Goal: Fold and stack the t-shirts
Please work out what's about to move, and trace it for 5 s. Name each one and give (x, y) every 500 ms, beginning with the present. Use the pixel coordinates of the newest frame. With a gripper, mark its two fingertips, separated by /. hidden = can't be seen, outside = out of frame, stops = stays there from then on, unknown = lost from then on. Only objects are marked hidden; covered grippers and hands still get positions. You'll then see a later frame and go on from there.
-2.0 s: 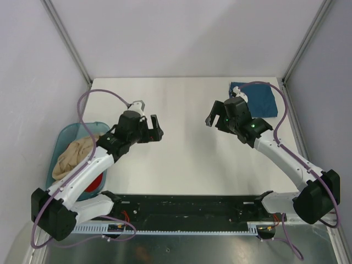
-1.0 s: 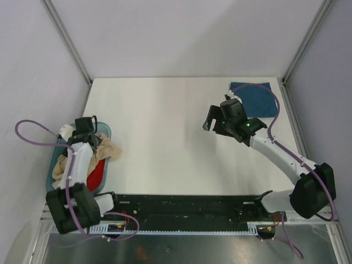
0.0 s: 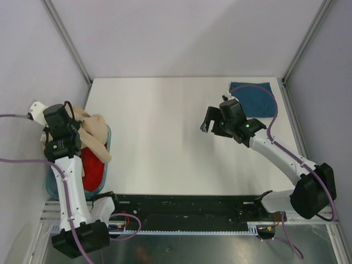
tan t-shirt: (81, 134) (128, 117) (174, 133) (181, 145) (181, 145) (181, 143) (180, 136) (179, 125) (179, 113) (180, 137) (179, 139)
robot's left gripper: (69, 122)/(69, 122) (122, 87)/(122, 87) (165, 114)/(178, 116) (145, 130)/(158, 128) (145, 143)/(156, 140) (157, 141)/(158, 140) (139, 124)/(139, 124) (122, 102)/(122, 102) (110, 98)/(110, 98) (142, 106)/(153, 103) (141, 127)/(148, 125)
robot's right gripper: (202, 128)/(217, 131) (207, 122)/(222, 126) (214, 120)/(230, 125) (193, 136)/(209, 138) (177, 155)/(192, 156) (188, 147)/(188, 147) (230, 120)/(230, 120) (242, 106)/(242, 106) (251, 93)/(251, 93) (229, 109)/(229, 109) (226, 118)/(226, 118)

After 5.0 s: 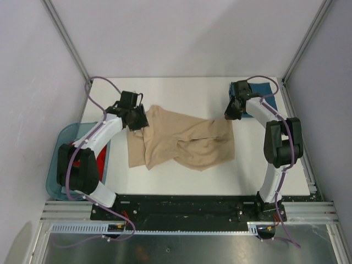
tan t-shirt: (179, 139) (179, 139) (179, 139) (179, 139) (179, 134) (179, 130) (179, 125) (178, 126) (178, 126) (178, 127) (176, 135)
robot's left gripper: (141, 128)/(148, 125) (144, 139)/(150, 137) (145, 143)/(150, 142) (145, 139)/(145, 139) (120, 38)/(120, 38) (101, 64)/(101, 64) (127, 157)/(127, 157) (126, 152)/(126, 152) (126, 152)/(126, 152) (126, 153)/(126, 153) (120, 140)/(120, 140)
robot's right gripper: (226, 118)/(226, 118) (226, 118)/(226, 118) (226, 118)/(226, 118) (227, 118)/(227, 118) (234, 63)/(234, 63) (242, 69)/(242, 69) (233, 133)/(244, 138) (245, 148)/(251, 152) (245, 144)/(251, 150) (244, 146)/(244, 146) (262, 136)/(262, 136)

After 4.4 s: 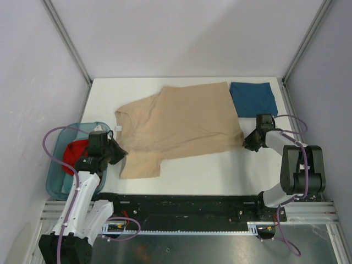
tan t-shirt: (178, 126) (176, 134) (175, 142) (177, 125) (178, 90) (183, 103) (183, 120) (182, 124) (183, 122) (183, 119) (184, 117)
robot's left gripper: (126, 153)/(126, 153) (121, 142)/(121, 142) (100, 126)/(100, 126) (107, 49)/(107, 49) (82, 11)/(82, 11) (120, 123)/(120, 123) (124, 152)/(124, 152) (122, 158)/(122, 158) (117, 128)/(124, 121) (128, 148)/(133, 144) (126, 142)/(133, 137)
robot's right gripper: (244, 145)/(245, 146) (258, 138)/(258, 138) (276, 123)/(276, 123) (266, 67)/(266, 67) (284, 33)/(284, 33) (259, 119)/(259, 119) (257, 144)/(257, 144) (259, 149)/(259, 149) (250, 140)/(250, 140) (247, 136)/(247, 136) (245, 136)/(245, 136)

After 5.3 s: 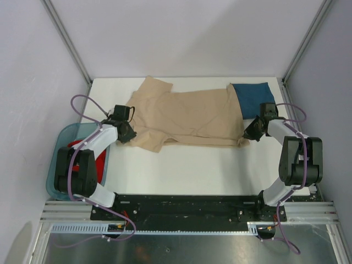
tan t-shirt: (184, 117) (182, 118) (182, 126) (183, 132) (182, 133) (182, 136) (181, 137) (181, 137) (181, 137) (181, 137) (183, 135)
robot's left gripper: (129, 140)/(132, 137) (129, 138)/(129, 138) (125, 169)/(125, 169) (121, 181)/(121, 181) (114, 175)/(114, 175) (113, 176)/(113, 176) (112, 177)/(112, 177) (118, 170)/(118, 170) stops
robot's right gripper: (244, 136)/(244, 136) (247, 137)/(247, 137) (256, 148)/(256, 148) (260, 162)/(260, 162) (256, 168)/(256, 168) (261, 168)/(261, 168) (255, 160)/(260, 165) (240, 103)/(244, 106) (234, 95)/(239, 96) (234, 96)/(238, 97) (238, 94)/(238, 94)

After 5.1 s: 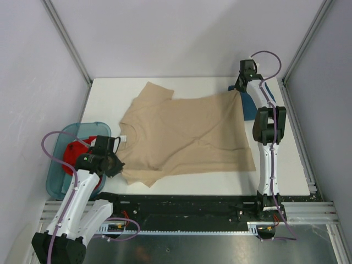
robot's left gripper: (121, 170)/(121, 170) (119, 173)/(119, 173) (115, 179)/(115, 179) (117, 177)/(117, 177) (122, 166)/(122, 166) (123, 163)/(123, 163) (122, 163)/(122, 163) (122, 163)/(122, 163) (122, 163)/(122, 163) (121, 169)/(121, 169) (120, 166)/(120, 166)
robot's right gripper: (240, 90)/(240, 90) (243, 93)/(243, 93) (245, 91)/(245, 91) (242, 91)/(251, 95) (255, 124)/(258, 127) (251, 162)/(254, 164) (248, 170)/(251, 174) (249, 169)/(251, 173) (250, 171)/(250, 171) (258, 173)/(258, 173) (262, 166)/(262, 166)

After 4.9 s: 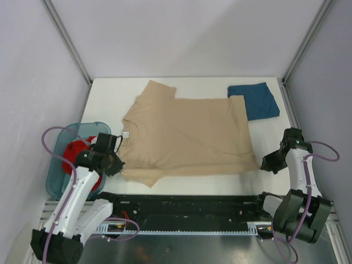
tan t-shirt: (185, 136) (184, 128) (184, 125) stops
robot's left gripper: (120, 169)/(120, 169) (124, 144)/(124, 144) (123, 135)/(123, 135) (124, 129)/(124, 129) (122, 127)/(122, 127) (123, 127)/(123, 127) (127, 123)/(131, 121) (132, 132)/(138, 130) (142, 145)/(149, 142) (150, 140)/(150, 140) (159, 124)/(159, 124)
robot's right gripper: (262, 168)/(262, 168) (253, 142)/(253, 142) (253, 137)/(253, 137) (254, 137)/(254, 137) (253, 136)/(253, 136) (251, 134)/(251, 134) (248, 129)/(253, 133) (234, 130)/(240, 133) (235, 135)/(241, 138) stops

